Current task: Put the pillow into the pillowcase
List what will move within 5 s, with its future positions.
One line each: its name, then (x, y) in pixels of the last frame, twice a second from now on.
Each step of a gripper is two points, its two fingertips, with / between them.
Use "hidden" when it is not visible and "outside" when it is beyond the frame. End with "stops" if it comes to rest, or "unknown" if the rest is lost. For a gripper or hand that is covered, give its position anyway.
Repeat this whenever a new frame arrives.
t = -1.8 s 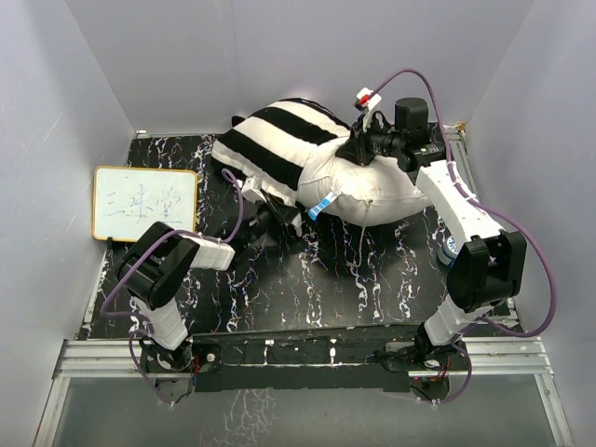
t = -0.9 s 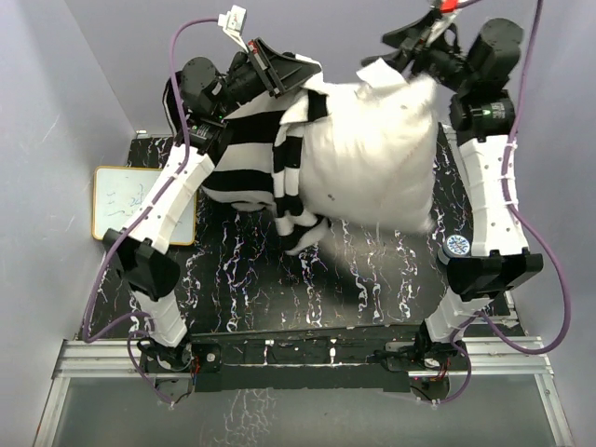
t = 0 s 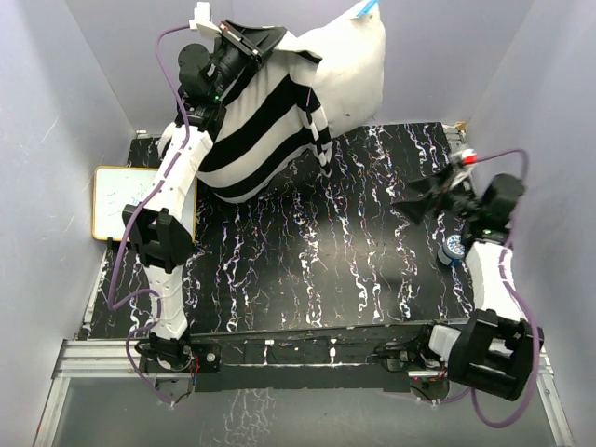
white pillow: (303, 98) (305, 101) (309, 99) (309, 97) (300, 95) (291, 94) (333, 114) (344, 128) (330, 141) (325, 151) (319, 156)
black-and-white striped pillowcase: (259, 121) (261, 123) (255, 119) (254, 125) (261, 146) (267, 168) (349, 187) (362, 202) (302, 226) (282, 243) (273, 244)
robot's left gripper: (284, 28)/(284, 26) (280, 21)/(280, 19) (273, 7)/(273, 5) (272, 15)/(272, 13) (282, 83)/(283, 82) (274, 91)/(275, 91) (286, 110)/(287, 111) (305, 130)/(306, 131) (311, 138)/(313, 138) (315, 140)/(316, 140) (316, 84)/(317, 84)
robot's right gripper: (392, 201)/(409, 181) (321, 194)/(338, 166) (316, 165)/(337, 149) (352, 113)/(355, 110) (389, 42)/(392, 38) (387, 66)/(390, 64) (411, 32)/(415, 28) (295, 98)/(297, 92) (279, 172)/(280, 167) (240, 224)/(240, 219) (230, 147)/(231, 141)

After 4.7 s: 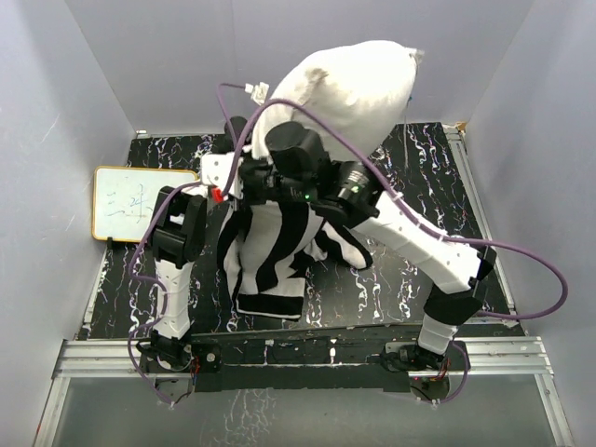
white pillow: (319, 149) (320, 161) (320, 173) (298, 193) (296, 188) (294, 183) (333, 184) (340, 191) (335, 189) (335, 185) (335, 183)
black-and-white striped pillowcase: (279, 244) (267, 244) (256, 242) (252, 215) (246, 215) (241, 216) (278, 186) (284, 179) (278, 181) (277, 177) (277, 175)
yellow-framed whiteboard: (144, 204) (144, 204) (144, 204) (144, 204) (143, 204) (142, 205) (163, 198) (169, 193) stops
robot's left gripper: (316, 119)/(317, 120) (320, 95)/(321, 95) (254, 123)/(268, 113) (173, 118)/(197, 110) (230, 160)/(255, 157) (256, 188)/(282, 190) (305, 161)/(325, 169) (284, 203)/(304, 207) (305, 250)/(328, 248) (317, 229)/(331, 224) (327, 225)/(329, 225)
robot's right gripper: (217, 186)/(217, 181) (245, 119)/(247, 114) (263, 119)/(265, 114) (316, 112)/(324, 102) (396, 114)/(424, 101) (362, 164)/(370, 164) (393, 183)/(403, 177) (378, 218)/(387, 183) (369, 211)/(375, 200) (372, 196)/(374, 193) (366, 208)/(378, 180)

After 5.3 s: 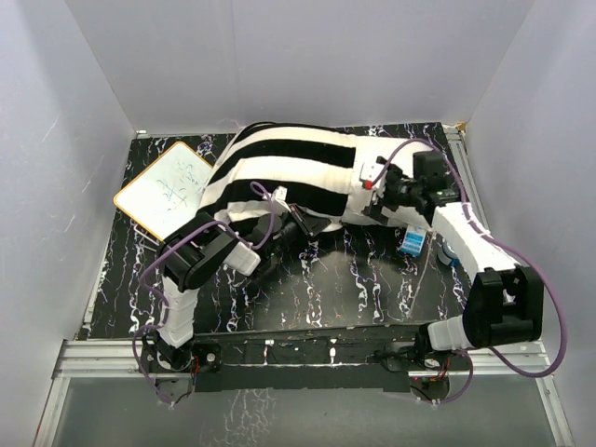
white pillow: (333, 181) (335, 180) (335, 180) (334, 181) (332, 182) (328, 188) (328, 189) (341, 206) (344, 218) (347, 205) (357, 172)
black-and-white striped pillowcase: (279, 175) (279, 174) (279, 174) (279, 177) (277, 178) (266, 180) (272, 175) (286, 175) (292, 176) (298, 162) (325, 112)
robot's left gripper: (329, 221)/(331, 221) (341, 220)/(342, 219) (336, 237)/(341, 232) (299, 244)/(320, 246) (329, 141)/(358, 150) (330, 160)/(334, 161) (370, 155)/(372, 155) (358, 222)/(359, 222) (360, 225)/(362, 226) (407, 154)/(409, 154) (397, 170)/(398, 170)
robot's right gripper: (361, 211)/(370, 178) (347, 176)/(350, 174) (332, 201)/(338, 199) (379, 177)/(399, 152) (372, 168)/(385, 155) (367, 177)/(369, 174) (350, 162)/(352, 161) (369, 205)/(381, 189) (389, 213)/(399, 194) (384, 167)/(387, 166) (378, 155)/(380, 155)

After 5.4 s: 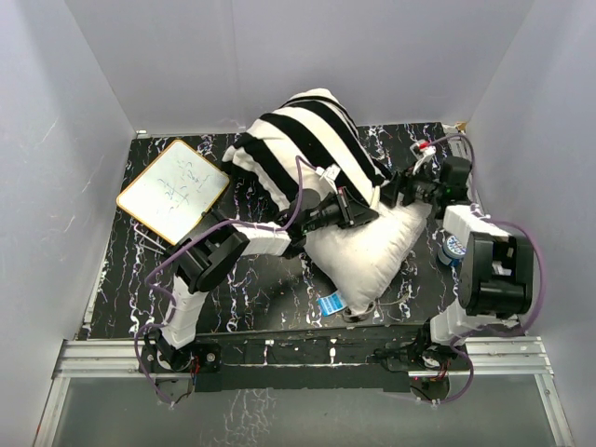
white pillow: (341, 205) (346, 212) (345, 191) (351, 170) (354, 164) (335, 211) (335, 204) (337, 194) (343, 183) (335, 206) (335, 198)
black-and-white striped pillowcase: (305, 149) (318, 158) (317, 134) (319, 116) (314, 119) (282, 196) (286, 191) (290, 183) (297, 167) (289, 189) (289, 190)
robot's left gripper: (378, 217)/(379, 217) (377, 227)/(378, 227) (403, 185)/(405, 185) (433, 139)/(434, 140) (396, 198)/(398, 198) (366, 212)/(367, 212) (367, 211)/(367, 210) (400, 149)/(401, 148) (393, 185)/(394, 185) (373, 216)/(374, 216) (365, 123)/(367, 123)
robot's right gripper: (372, 191)/(385, 185) (404, 221)/(421, 209) (376, 202)/(378, 202) (394, 129)/(395, 128) (386, 148)/(388, 147) (382, 169)/(396, 162) (424, 185)/(441, 178) (377, 164)/(379, 164) (375, 173)/(377, 172) (361, 204)/(364, 201) (361, 133)/(363, 128)

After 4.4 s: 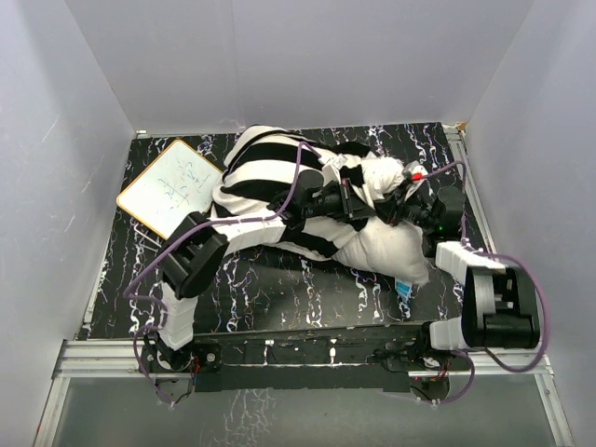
white pillow: (335, 207) (335, 200) (332, 198) (319, 216) (319, 216) (319, 216) (319, 213) (331, 147) (349, 163) (353, 187) (352, 200)
black-and-white striped pillowcase: (289, 189) (289, 190) (285, 193) (268, 201) (268, 205) (268, 207) (273, 204) (282, 123) (296, 156) (300, 165) (300, 152)
robot's left gripper: (376, 215)/(377, 214) (364, 137)/(365, 137) (353, 225)/(354, 226) (322, 257)/(327, 260) (317, 152)/(352, 169) (323, 160)/(350, 186) (345, 171)/(347, 173) (417, 133)/(419, 134) (392, 133)/(394, 133) (395, 156)/(396, 155) (394, 176)/(395, 175)
robot's right gripper: (365, 202)/(367, 199) (359, 143)/(361, 137) (364, 227)/(364, 223) (356, 270)/(356, 266) (356, 273)/(356, 269) (356, 272)/(356, 269) (356, 268)/(355, 264) (356, 169)/(358, 164) (362, 163)/(365, 158) (355, 188)/(357, 183) (382, 212)/(390, 202)

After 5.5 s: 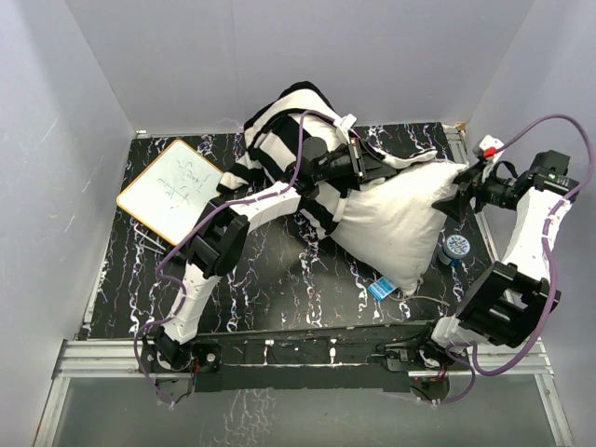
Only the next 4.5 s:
white pillow: (359, 197) (354, 197) (354, 191) (358, 179) (379, 190) (385, 195) (395, 196) stops
black-and-white striped pillowcase: (302, 152) (307, 151) (312, 143) (317, 129) (357, 122) (368, 125) (388, 137) (388, 138) (387, 138) (354, 146)
robot's left gripper: (396, 173)/(396, 173) (401, 163)/(402, 162) (421, 131)/(422, 130) (440, 143)/(441, 142) (455, 139)/(456, 138) (438, 142)/(440, 141) (424, 198)/(448, 203) (313, 177)/(337, 174) (343, 189)/(356, 181) (362, 207)/(363, 206)
robot's right gripper: (431, 202)/(451, 178) (385, 202)/(389, 197) (385, 146)/(388, 143) (382, 163)/(385, 160) (389, 169)/(391, 168) (384, 180)/(385, 180) (419, 200)/(424, 203) (441, 197)/(464, 189) (400, 185)/(420, 171) (386, 176)/(389, 172)

